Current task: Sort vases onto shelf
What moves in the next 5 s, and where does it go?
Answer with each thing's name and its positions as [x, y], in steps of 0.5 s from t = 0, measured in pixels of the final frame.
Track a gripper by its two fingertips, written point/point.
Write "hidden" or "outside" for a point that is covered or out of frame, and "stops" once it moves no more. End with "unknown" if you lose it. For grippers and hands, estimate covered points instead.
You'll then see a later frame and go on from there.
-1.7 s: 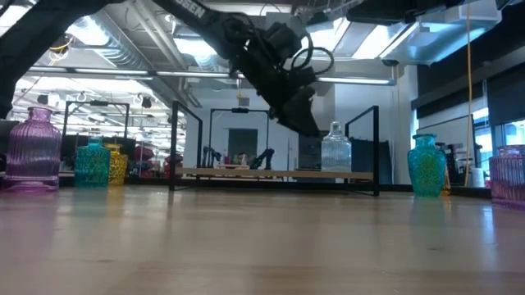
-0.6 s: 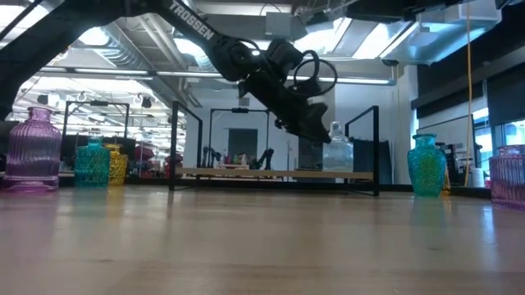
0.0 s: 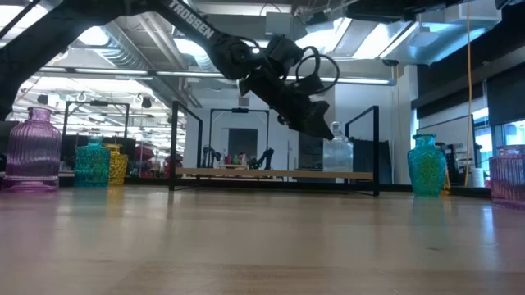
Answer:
robot's left gripper: [324, 135]/[333, 136] [312, 144]/[322, 146] [319, 144]/[329, 146] [317, 145]/[326, 148] [309, 94]/[318, 93] [239, 58]/[240, 47] [175, 22]/outside outside outside outside outside
robot's right gripper: [348, 11]/[346, 16] [348, 13]/[346, 18] [348, 12]/[346, 17] [348, 11]/[346, 17] [348, 14]/[346, 19] [353, 7]/[346, 21] outside outside outside/[338, 7] stops

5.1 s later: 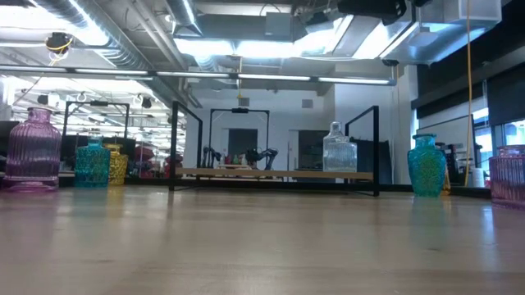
robot's right gripper: outside/[339, 10] outside/[339, 10] outside/[341, 17] [353, 1]/[343, 21] [354, 5]/[344, 24] stops

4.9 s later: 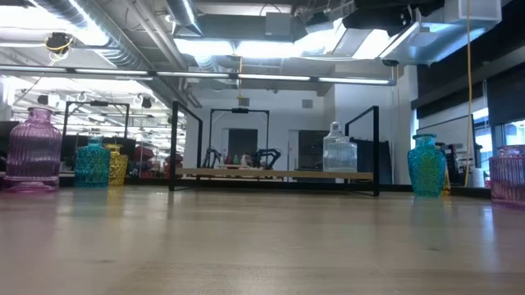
wide clear ribbed vase: hidden hidden hidden [192, 143] [215, 161] [223, 163] stops
robot's left gripper: outside outside [119, 87]/[114, 76] [188, 113]/[189, 103] [219, 128]/[220, 117] [224, 121]/[225, 107] [191, 50]/[183, 32] [148, 135]/[131, 127] [148, 142]/[135, 134] stops
robot's right gripper: [355, 7]/[345, 25] [355, 6]/[345, 25] [355, 6]/[345, 26] [349, 26]/[340, 41] [351, 26]/[340, 42] [350, 26]/[340, 42] [339, 6]/[330, 25] [292, 22]/[289, 41] [229, 88]/[239, 103] [218, 112]/[229, 121] [217, 118]/[224, 124]

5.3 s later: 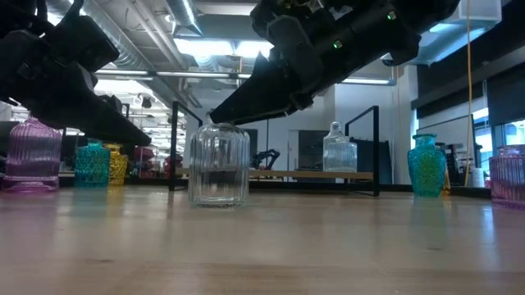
wide clear ribbed vase: [219, 161] [258, 127] [298, 92] [324, 93] [342, 117] [342, 130] [343, 142] [343, 145] [344, 148] stops
robot's right gripper: [219, 120]/[223, 122] [236, 94]/[240, 97] [293, 50]/[297, 51] [324, 83]/[330, 82] [336, 95]/[345, 94] [335, 105]/[344, 103] [335, 119]/[344, 116] [336, 122]/[344, 119] [337, 128]/[345, 125] stops

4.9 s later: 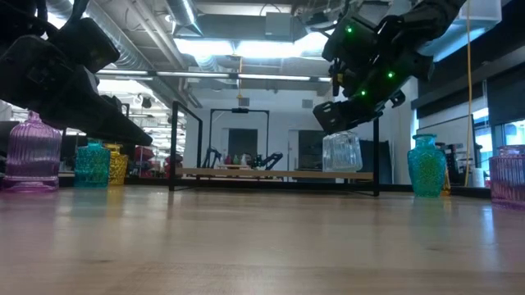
robot's left gripper: [150, 142]/[140, 135] [150, 142]/[140, 135] [150, 142]/[140, 135] [150, 142]/[139, 135] [181, 81]/[168, 65] [122, 57]/[121, 51] [82, 47]/[86, 38] [52, 83]/[57, 80] [30, 105]/[33, 107] [40, 107]/[42, 109] [49, 107]/[51, 109]
robot's right gripper: [338, 131]/[346, 128] [335, 132]/[351, 125] [332, 125]/[348, 117] [314, 103]/[329, 94] [303, 101]/[309, 95] [358, 97]/[346, 99] [360, 102]/[349, 104] stops

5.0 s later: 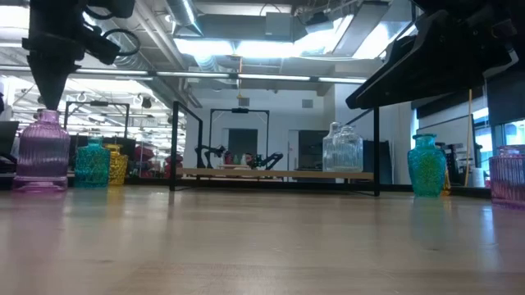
tall purple ribbed vase: [43, 152] [44, 152] [47, 152] [51, 153] [60, 152] [72, 152] [147, 146] [230, 156] [238, 155] stops
robot's left gripper: [49, 107]/[51, 109] [49, 115]/[49, 117] [52, 116]/[52, 117] [55, 122]/[55, 122] [63, 113]/[63, 113] [77, 112]/[76, 111] [148, 100]/[147, 100] [231, 108]/[231, 108] [244, 107]/[243, 105] [237, 74]/[234, 70] [173, 90]/[161, 84]
robot's right gripper: [358, 105]/[349, 105] [358, 105]/[349, 105] [358, 105]/[349, 106] [359, 108]/[350, 108] [361, 110]/[351, 109] [361, 109]/[351, 109] [360, 111]/[350, 110] [363, 116]/[353, 115] [366, 120]/[355, 119] [365, 119]/[356, 120] [344, 94]/[341, 101]

